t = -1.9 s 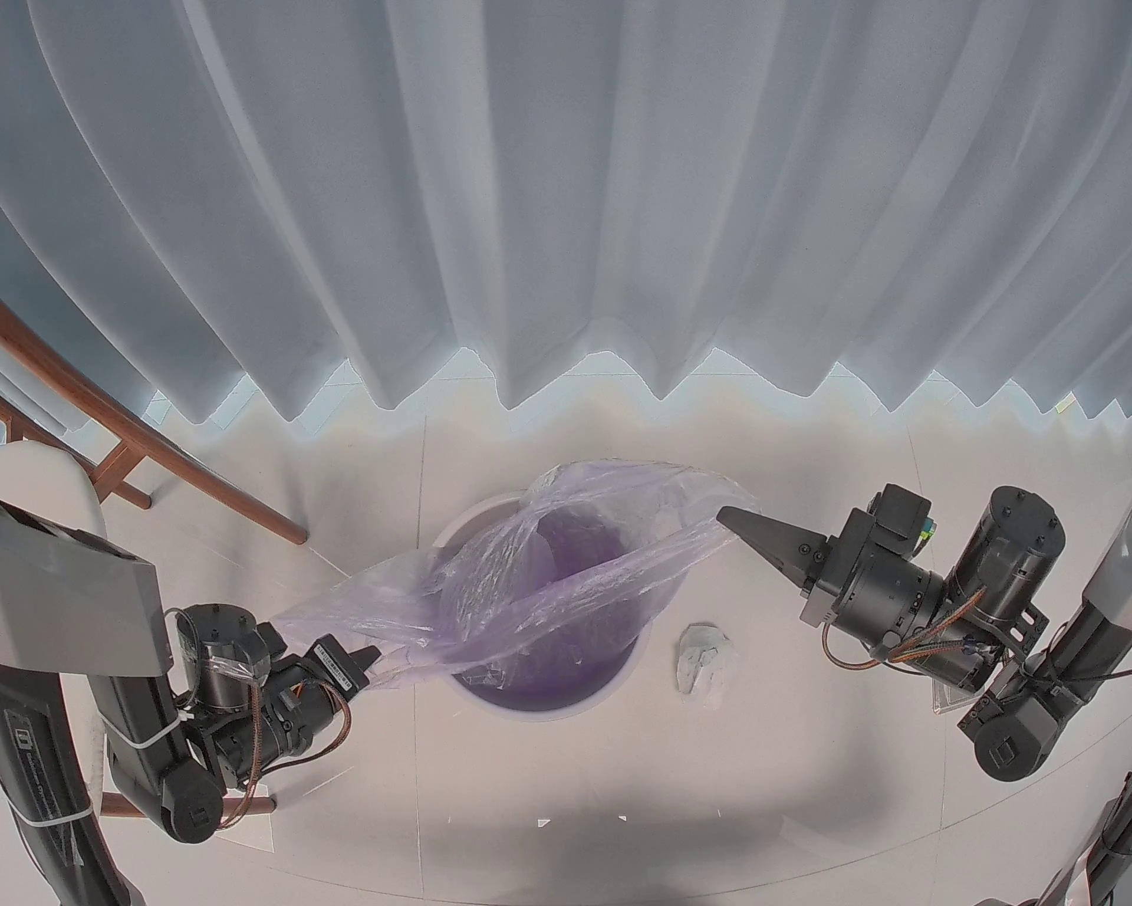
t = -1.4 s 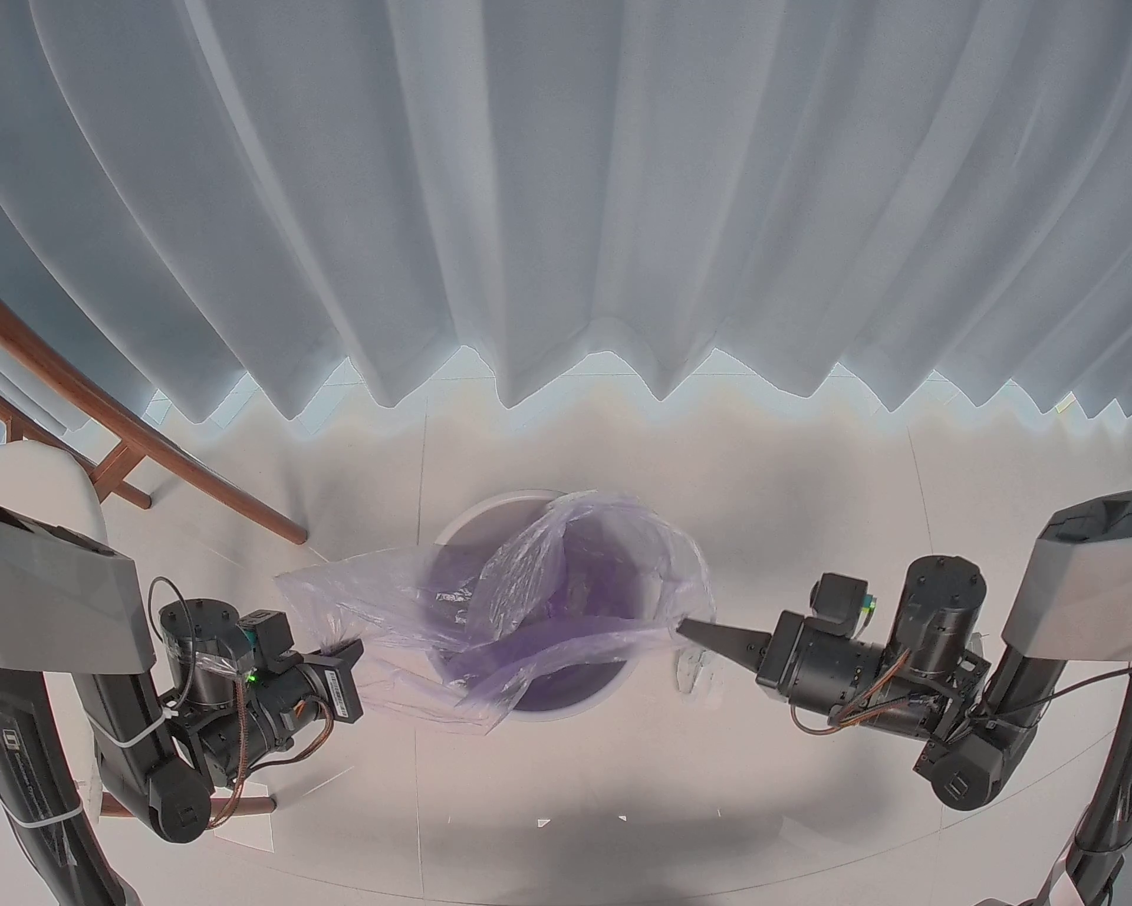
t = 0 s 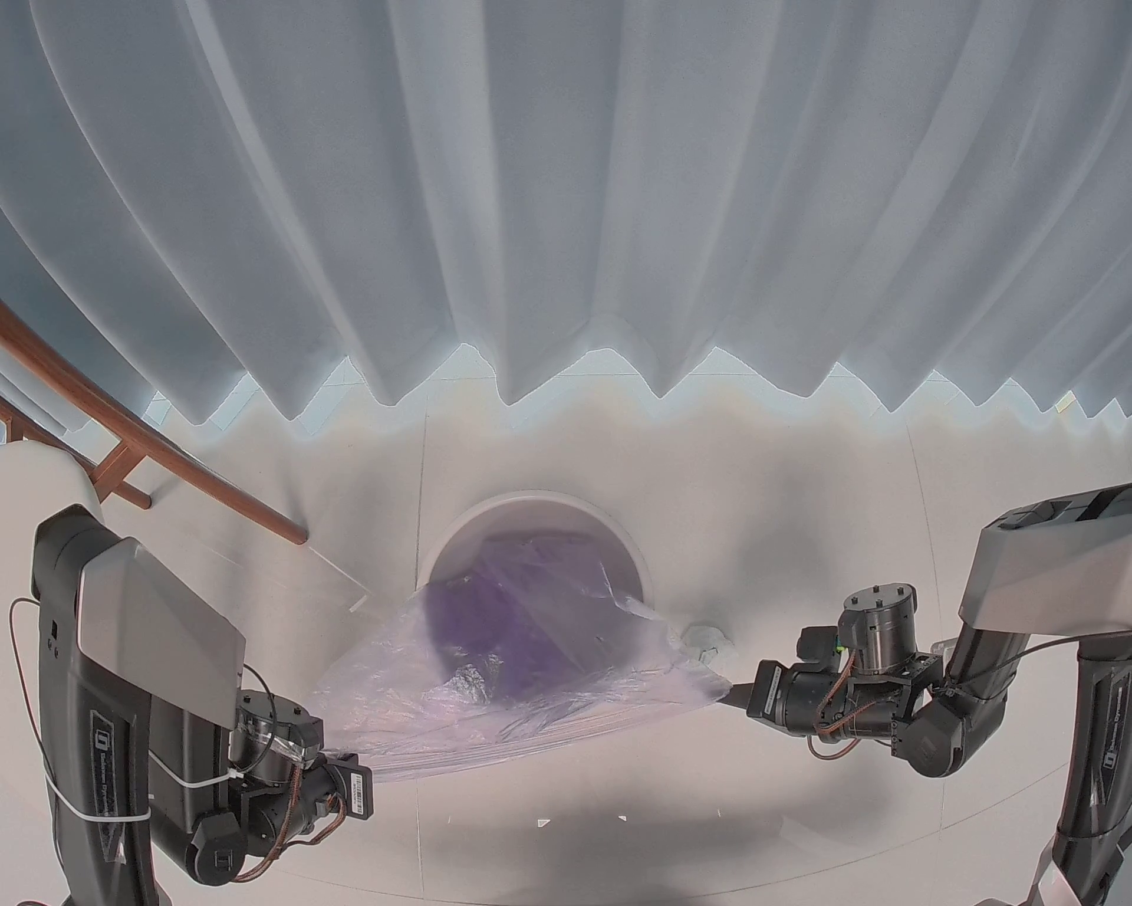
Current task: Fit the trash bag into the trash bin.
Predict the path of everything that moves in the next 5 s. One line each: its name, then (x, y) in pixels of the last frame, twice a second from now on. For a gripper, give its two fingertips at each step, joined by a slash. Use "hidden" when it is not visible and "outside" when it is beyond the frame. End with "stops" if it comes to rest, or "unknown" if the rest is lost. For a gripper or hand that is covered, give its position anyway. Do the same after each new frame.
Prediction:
purple trash bag: (524, 662) (524, 658) (524, 654) (524, 653) (524, 651) (524, 645) (525, 649) (524, 649) (522, 648) (512, 644) (502, 642)
robot's left gripper: (344, 757)/(348, 758) (343, 746)/(347, 747) (329, 738)/(333, 738) (327, 739)/(331, 739) (329, 719)/(333, 719) (335, 695)/(342, 695) (296, 699)/(378, 704) (293, 677)/(378, 684) (299, 649)/(387, 654) (296, 600)/(384, 598) (294, 570)/(384, 563)
robot's right gripper: (717, 694)/(720, 695) (726, 662)/(729, 663) (742, 647)/(744, 648) (731, 657)/(734, 658) (725, 645)/(727, 646) (726, 625)/(729, 627) (694, 649)/(741, 664) (700, 585)/(751, 597) (699, 497)/(751, 514) (682, 567)/(751, 544) (619, 649)/(680, 591)

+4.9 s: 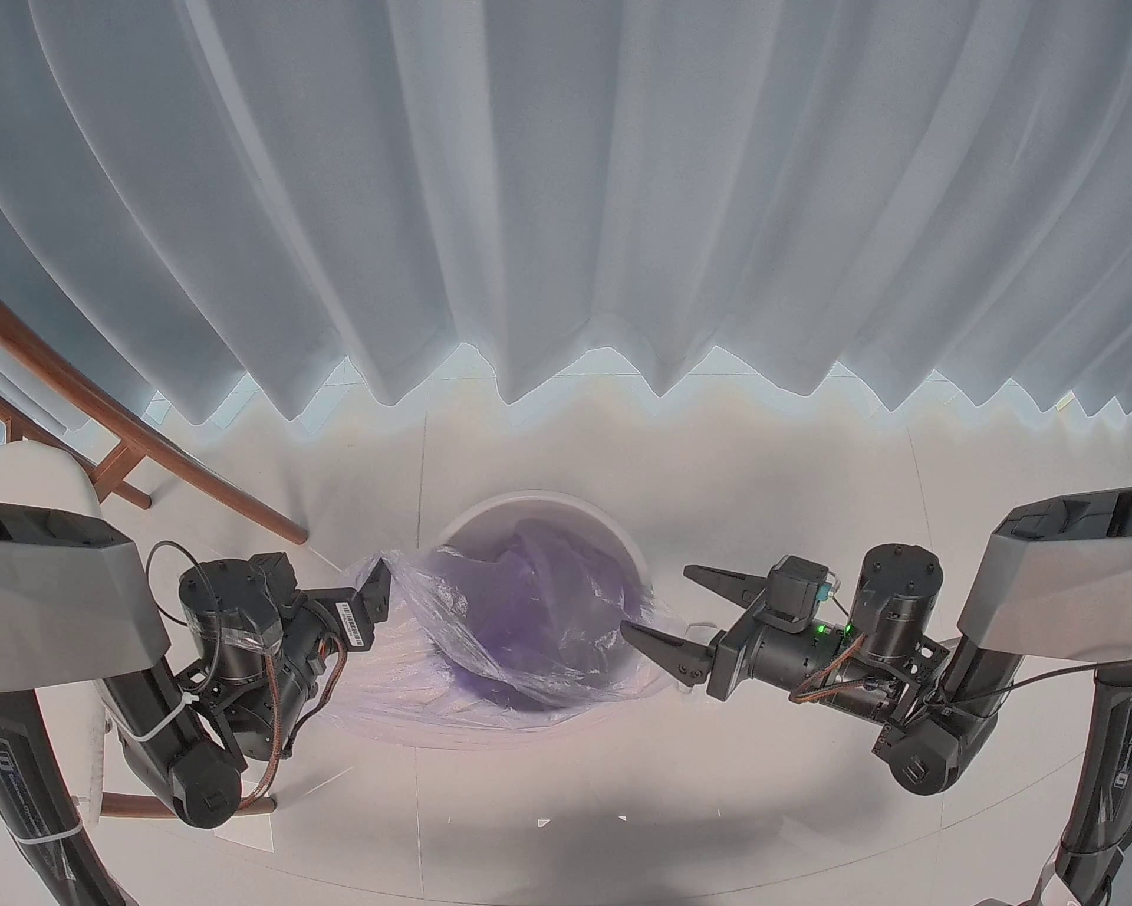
purple trash bag: (502, 642) (502, 642) (498, 638) (496, 636) (495, 631) (493, 627) (488, 624) (509, 662) (568, 679) (588, 676) (595, 676)
round trash bin: (536, 607) (536, 607) (536, 607) (536, 607) (536, 607) (536, 607) (536, 607) (570, 660) (608, 690) stops
robot's left gripper: (293, 571)/(383, 564) (293, 568)/(383, 561) (291, 561)/(380, 552) (291, 552)/(381, 542) (293, 545)/(383, 536) (288, 542)/(378, 531) (263, 535)/(355, 523) (260, 534)/(352, 522) (313, 559)/(407, 549) (318, 554)/(413, 547) (366, 577)/(458, 559)
robot's right gripper: (628, 631)/(689, 579) (594, 699)/(653, 620) (543, 734)/(600, 648) (510, 706)/(567, 620) (514, 669)/(574, 591) (562, 581)/(566, 578) (573, 583)/(577, 579) (573, 581)/(577, 577) (631, 519)/(635, 516) (654, 485)/(657, 484) (665, 501)/(668, 501)

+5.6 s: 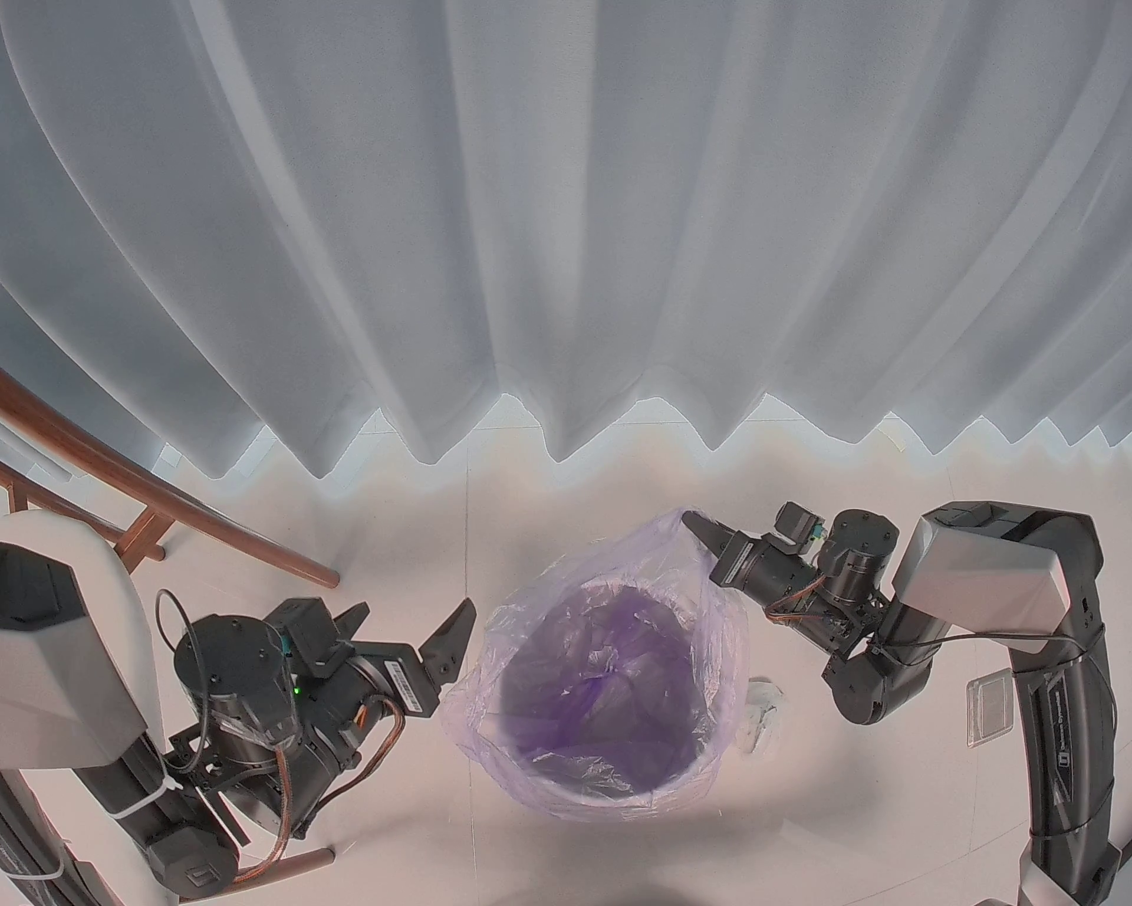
purple trash bag: (601, 676) (600, 676) (598, 671) (598, 647) (601, 572) (614, 533) (627, 555) (639, 577) (638, 595) (585, 600) (531, 604)
round trash bin: (608, 694) (608, 694) (608, 694) (609, 669) (614, 596) (632, 557) (645, 580) (657, 603) (656, 622) (601, 626) (547, 629)
robot's left gripper: (368, 605)/(467, 604) (352, 538)/(455, 530) (319, 543)/(425, 550) (290, 544)/(397, 561) (284, 540)/(391, 556) (288, 540)/(397, 566) (281, 549)/(394, 588) (260, 549)/(372, 583) stops
robot's right gripper: (688, 521)/(690, 521) (679, 516)/(718, 534) (728, 531)/(753, 557) (654, 592)/(695, 600) (628, 567)/(688, 595) (630, 496)/(706, 507) (685, 486)/(762, 489) (637, 495)/(715, 497) (636, 499)/(714, 504) (619, 528)/(699, 528) (585, 556)/(669, 555)

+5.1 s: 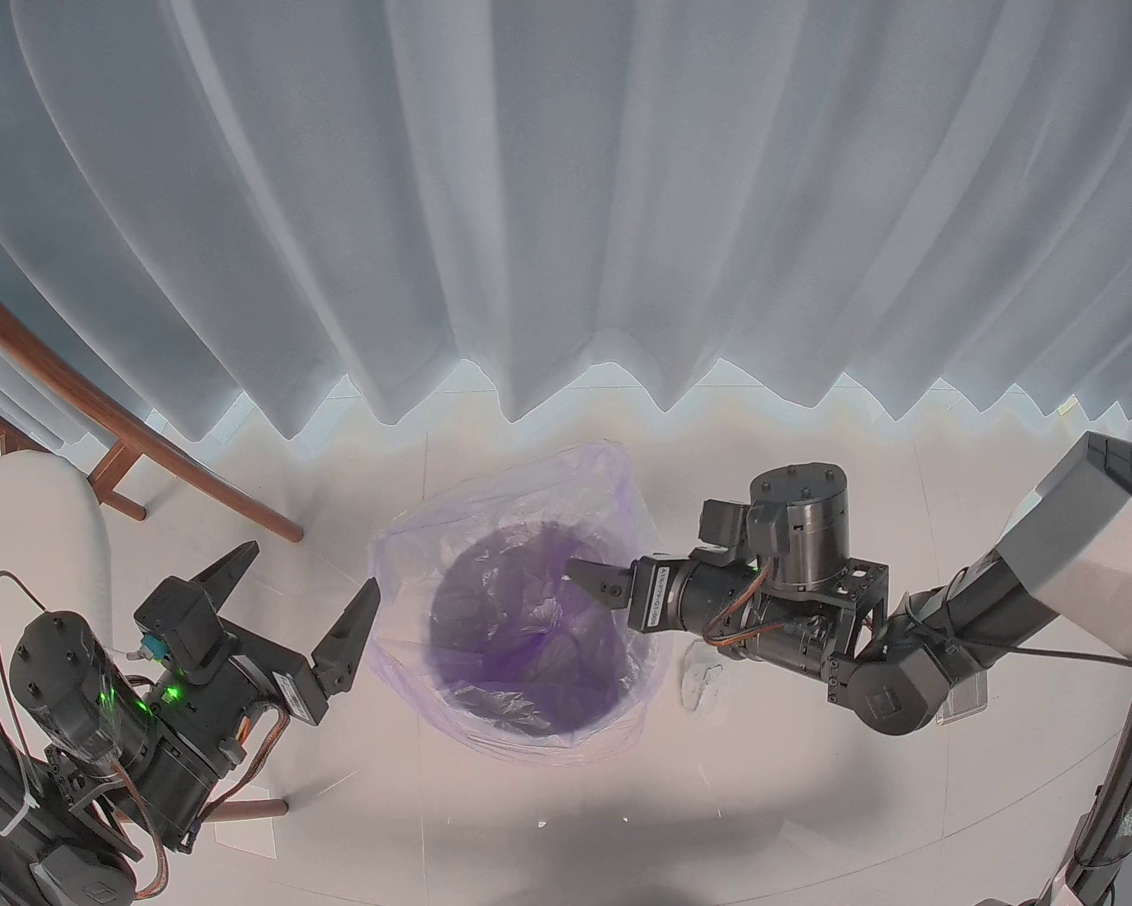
purple trash bag: (520, 605) (490, 621) (488, 623) (488, 625) (495, 628) (496, 633) (495, 638) (495, 641) (529, 655) (602, 688) (608, 699)
round trash bin: (536, 630) (504, 648) (504, 649) (504, 651) (506, 654) (505, 655) (504, 656) (507, 657) (550, 673) (623, 708) (630, 722)
robot's left gripper: (257, 548)/(371, 587) (251, 542)/(364, 579) (251, 544)/(364, 580) (251, 544)/(364, 580) (251, 545)/(364, 581) (252, 546)/(366, 583) (254, 548)/(367, 585) (251, 545)/(365, 582) (248, 538)/(363, 585) (309, 582)/(422, 626) (372, 642)/(490, 703)
robot's right gripper: (572, 571)/(656, 568) (497, 605)/(584, 604) (460, 595)/(546, 606) (511, 591)/(599, 605) (580, 586)/(666, 591) (562, 617)/(646, 604) (557, 628)/(638, 608) (594, 621)/(604, 619) (648, 618)/(660, 616) (731, 633)/(743, 629) (724, 638)/(736, 633)

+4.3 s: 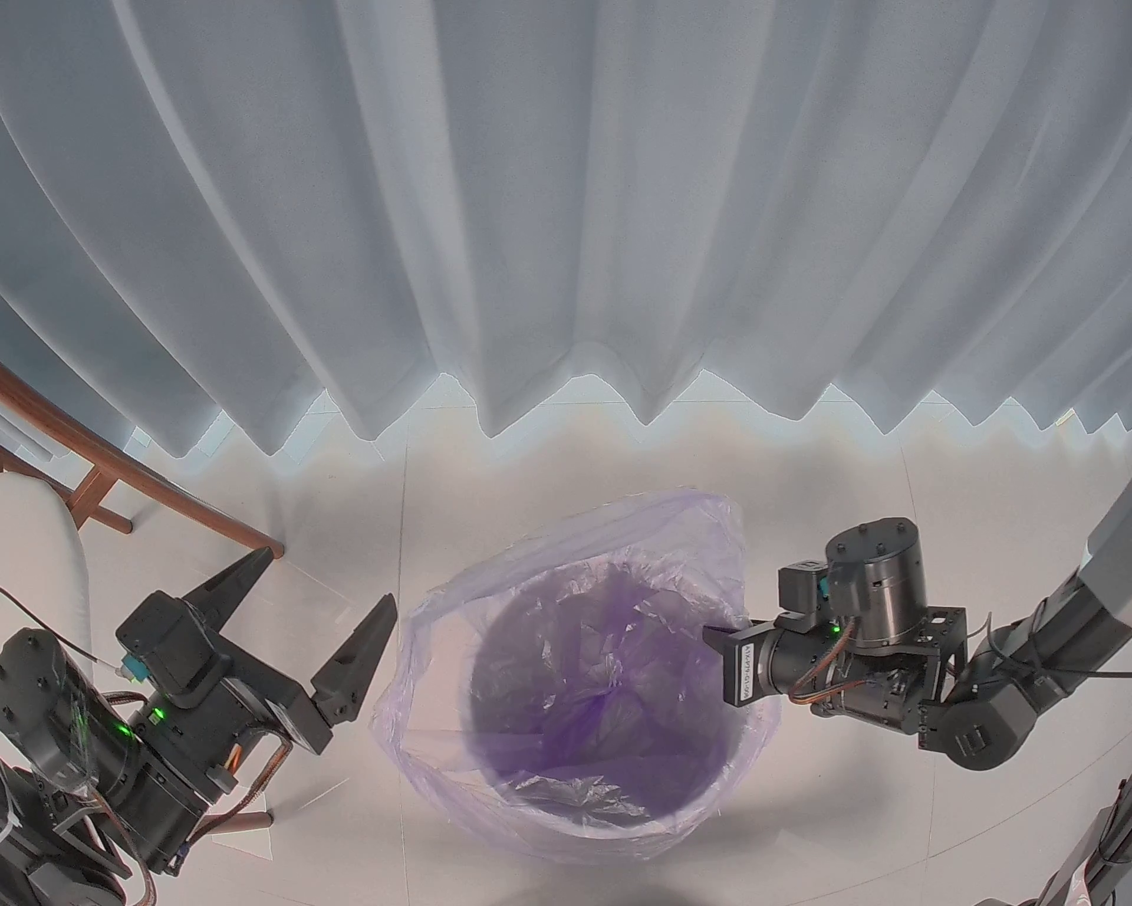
purple trash bag: (582, 676) (618, 700) (594, 697) (588, 689) (588, 664) (580, 638) (596, 597) (612, 562) (607, 557) (601, 549) (615, 497)
round trash bin: (608, 695) (635, 721) (623, 724) (613, 710) (616, 687) (607, 671) (619, 609) (633, 556) (630, 554) (639, 547) (646, 504)
robot's left gripper: (273, 557)/(389, 605) (361, 629)/(477, 686) (381, 653)/(499, 715) (398, 658)/(415, 666) (374, 625)/(379, 626) (342, 542)/(346, 542) (348, 562)/(353, 562) (359, 603)/(364, 605) (319, 556)/(350, 558) (254, 505)/(346, 509) (295, 610)/(377, 602)
robot's right gripper: (711, 634)/(723, 630) (736, 646)/(748, 642) (714, 650)/(725, 646) (711, 640)/(722, 636) (721, 609)/(732, 604) (725, 585)/(734, 582) (741, 515)/(750, 514) (761, 471)/(770, 472) (762, 465)/(770, 467) (763, 467)/(771, 469) (765, 443)/(775, 446)

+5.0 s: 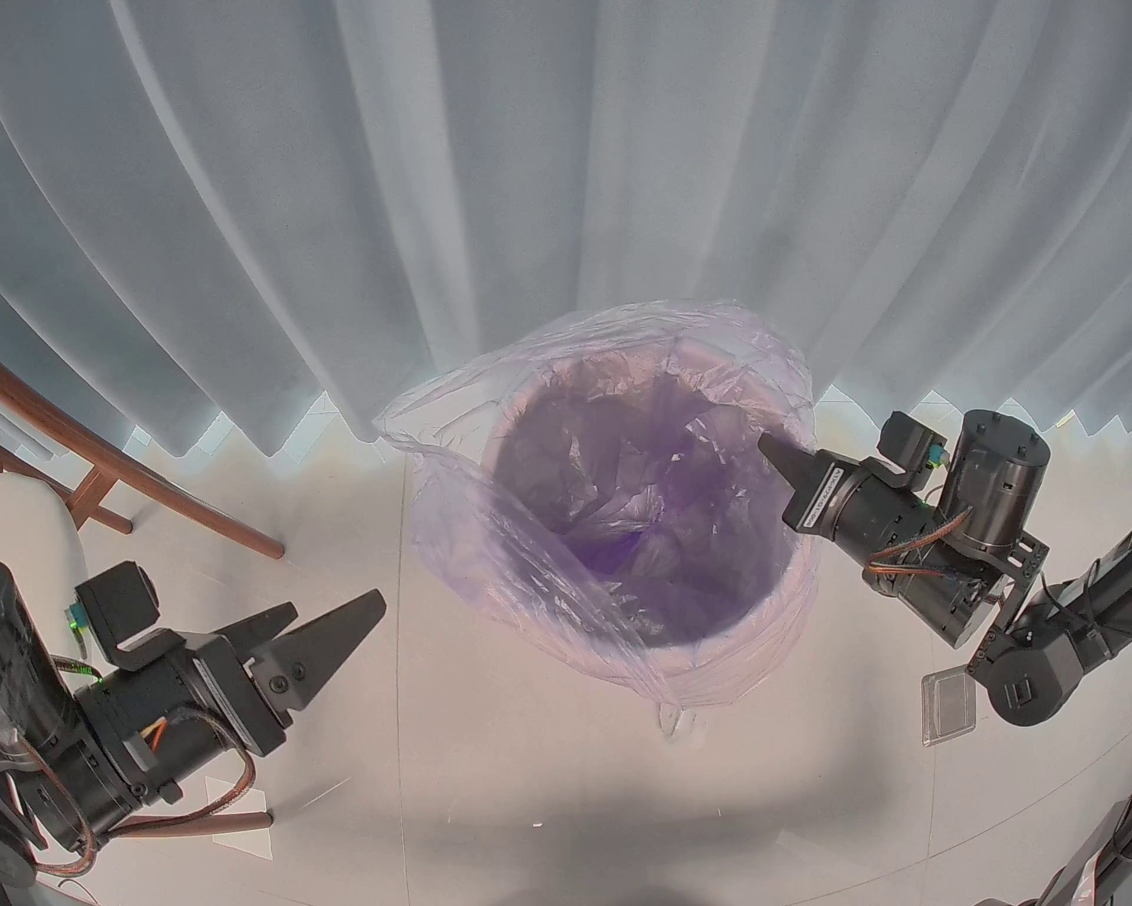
purple trash bag: (615, 497) (598, 492) (561, 539) (562, 553) (575, 540) (572, 533) (557, 554) (547, 586) (538, 650) (529, 722) (524, 764)
round trash bin: (646, 504) (617, 497) (586, 547) (583, 558) (600, 525) (596, 505) (575, 539) (576, 560) (565, 635) (550, 722) (541, 775)
robot's left gripper: (295, 610)/(377, 602) (355, 633)/(440, 582) (378, 656)/(466, 605) (423, 645)/(430, 641) (420, 647)/(424, 645) (408, 645)/(413, 643) (381, 624)/(411, 613) (345, 633)/(443, 656) (301, 682)/(383, 781) (281, 700)/(371, 809) (286, 698)/(378, 794)
robot's right gripper: (765, 443)/(775, 446) (741, 435)/(753, 435) (706, 479)/(719, 476) (699, 490)/(713, 487) (738, 437)/(749, 438) (711, 458)/(720, 463) (707, 467)/(717, 472) (707, 502)/(716, 506) (686, 579)/(698, 580) (658, 642)/(671, 639) (626, 685)/(638, 679)

